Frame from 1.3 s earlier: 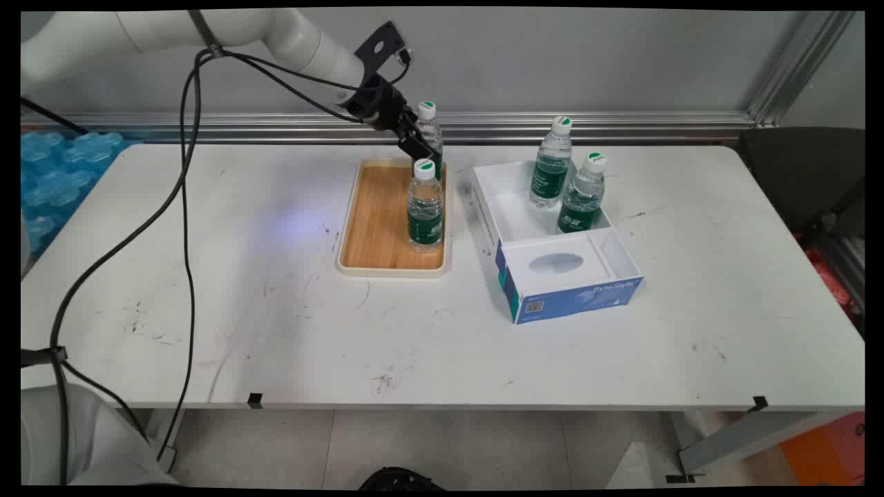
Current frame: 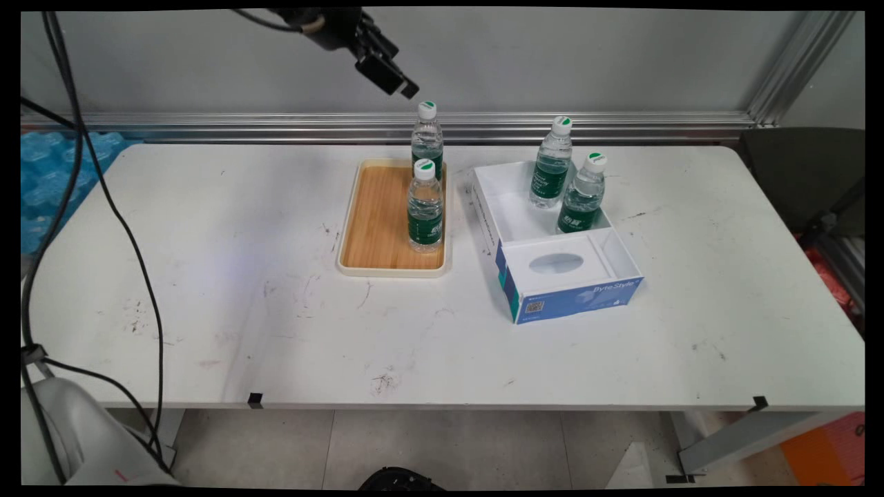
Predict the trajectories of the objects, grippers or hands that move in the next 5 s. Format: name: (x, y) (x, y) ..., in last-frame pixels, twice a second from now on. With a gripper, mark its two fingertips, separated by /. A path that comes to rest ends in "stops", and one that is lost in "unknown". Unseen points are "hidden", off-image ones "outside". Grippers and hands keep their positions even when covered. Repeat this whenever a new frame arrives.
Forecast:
clear water bottle with green label: (581, 202) (581, 202) (581, 202) (581, 202) (581, 202) (581, 202) (581, 202) (581, 195) (586, 167) (573, 125) (517, 89)
black robot gripper: (392, 91)/(413, 94) (450, 109)/(465, 111) (508, 135)/(513, 131) (556, 166)/(549, 152) (581, 184)/(567, 164) (602, 200)/(586, 176) (606, 204)/(593, 183) (605, 198)/(594, 179) (610, 167)/(600, 150) (598, 126)/(589, 110) (541, 89)/(536, 75)

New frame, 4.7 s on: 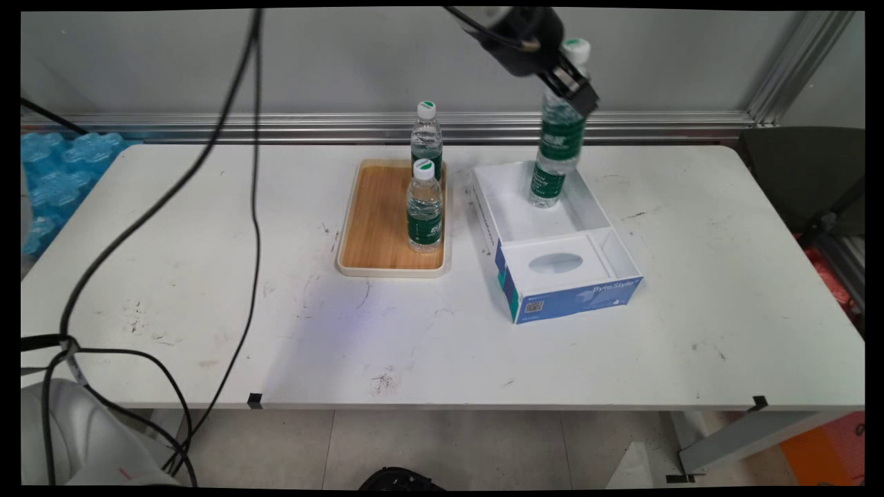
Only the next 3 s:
clear water bottle with green label: (565, 109) (492, 79) (419, 68) (381, 82) (371, 108) (369, 131) (375, 145)
black robot gripper: (590, 112)/(581, 97) (516, 77)/(513, 64) (437, 62)/(440, 51) (395, 74)/(400, 65) (386, 106)/(391, 97) (383, 130)/(387, 119) (389, 143)/(393, 132)

